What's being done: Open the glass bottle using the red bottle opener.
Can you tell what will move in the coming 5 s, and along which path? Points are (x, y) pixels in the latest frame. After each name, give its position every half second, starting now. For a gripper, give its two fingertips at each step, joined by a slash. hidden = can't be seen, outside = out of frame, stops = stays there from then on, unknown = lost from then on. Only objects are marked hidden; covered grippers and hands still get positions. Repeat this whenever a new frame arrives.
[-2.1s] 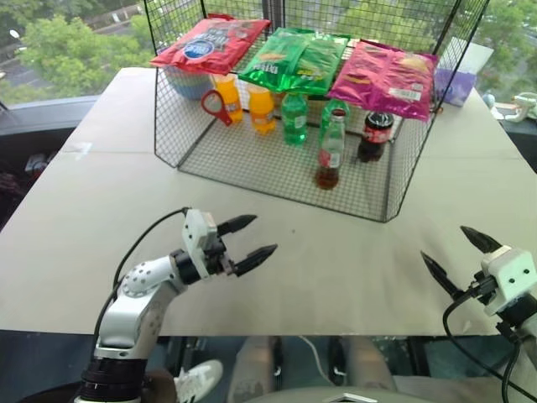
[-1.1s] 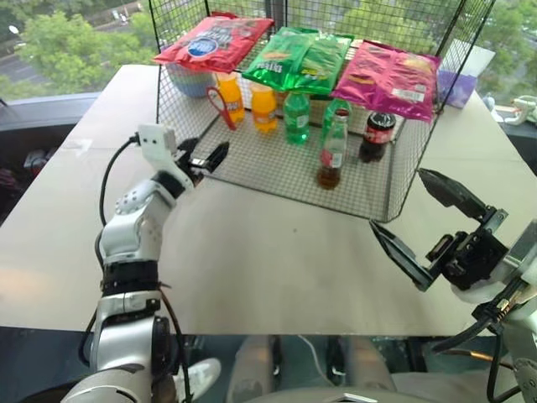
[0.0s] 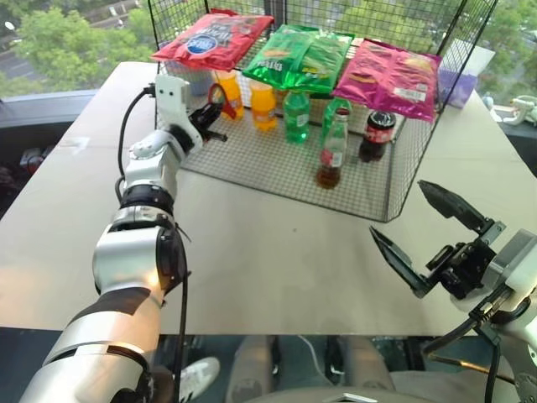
red bottle opener: (222, 101) (219, 102) (232, 129) (274, 183) (312, 204) (316, 213) (324, 216) (356, 201) (378, 189) (385, 187) (387, 191)
left gripper: (213, 104)/(222, 104) (215, 104)/(221, 106) (227, 130)/(232, 132) (266, 182)/(271, 184) (305, 201)/(310, 204) (312, 212)/(317, 215) (307, 205)/(306, 222) (305, 163)/(318, 188) (317, 139)/(339, 162) (333, 138)/(352, 157) (335, 146)/(351, 166)
right gripper: (370, 226)/(419, 181) (371, 225)/(420, 182) (371, 220)/(416, 187) (332, 226)/(363, 194) (305, 241)/(330, 215) (306, 240)/(325, 225) (315, 240)/(325, 234) (343, 224)/(353, 219) (361, 212)/(371, 209) (366, 210)/(376, 207) (368, 213)/(378, 210)

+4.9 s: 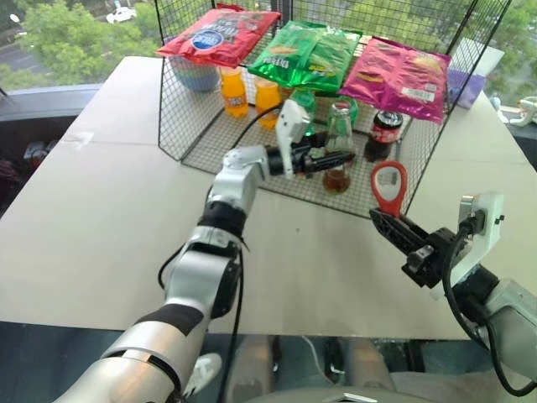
red bottle opener: (389, 188) (377, 205) (378, 215) (377, 197) (366, 183) (355, 183) (342, 181) (338, 181) (342, 181) (356, 183) (377, 206)
glass cola bottle: (338, 151) (319, 207) (321, 212) (323, 215) (326, 214) (323, 212) (320, 212) (320, 212) (321, 212) (326, 213) (328, 213)
metal bottle cap: (341, 105) (324, 166) (330, 178) (334, 183) (340, 180) (334, 178) (325, 176) (325, 177) (331, 178) (338, 184) (324, 221)
left gripper: (337, 135)/(355, 154) (324, 189)/(334, 213) (332, 179)/(341, 216) (334, 194)/(342, 220) (338, 192)/(346, 218) (335, 192)/(341, 216) (330, 191)/(337, 215) (329, 191)/(336, 214) (331, 193)/(339, 216) (338, 194)/(345, 216) (340, 191)/(347, 215)
right gripper: (369, 210)/(379, 207) (363, 224)/(372, 221) (365, 233)/(373, 230) (369, 214)/(378, 209) (370, 191)/(376, 183) (363, 188)/(369, 180) (355, 184)/(362, 176) (351, 182)/(357, 175) (356, 180)/(362, 172) (369, 180)/(374, 173) (379, 212)/(386, 207)

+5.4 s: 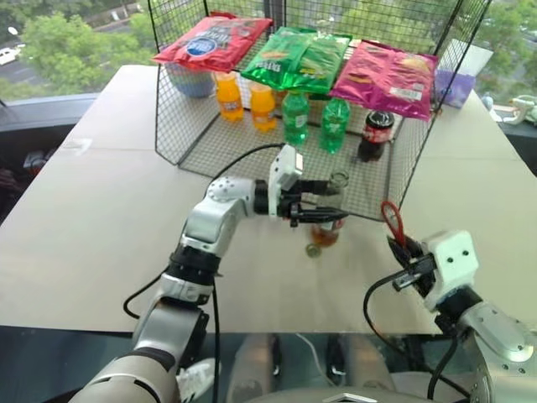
red bottle opener: (394, 224) (386, 234) (384, 244) (383, 247) (383, 247) (384, 248) stops
glass cola bottle: (329, 212) (326, 206) (323, 205) (319, 203) (317, 200) (317, 198) (319, 197) (319, 200) stops
left gripper: (341, 190)/(349, 213) (336, 183)/(346, 205) (331, 182)/(342, 205) (326, 179)/(337, 201) (322, 177)/(334, 198) (321, 173)/(334, 194) (326, 172)/(338, 194) (326, 175)/(337, 198) (321, 175)/(334, 198) (320, 176)/(333, 205) (318, 177)/(332, 212)
right gripper: (387, 237)/(395, 233) (377, 249)/(387, 247) (369, 255)/(395, 249) (366, 258)/(400, 243) (363, 258)/(400, 237) (363, 256)/(400, 235) (363, 255)/(401, 234) (357, 259)/(394, 234) (357, 265)/(394, 234) (359, 263)/(397, 232) (361, 261)/(399, 230)

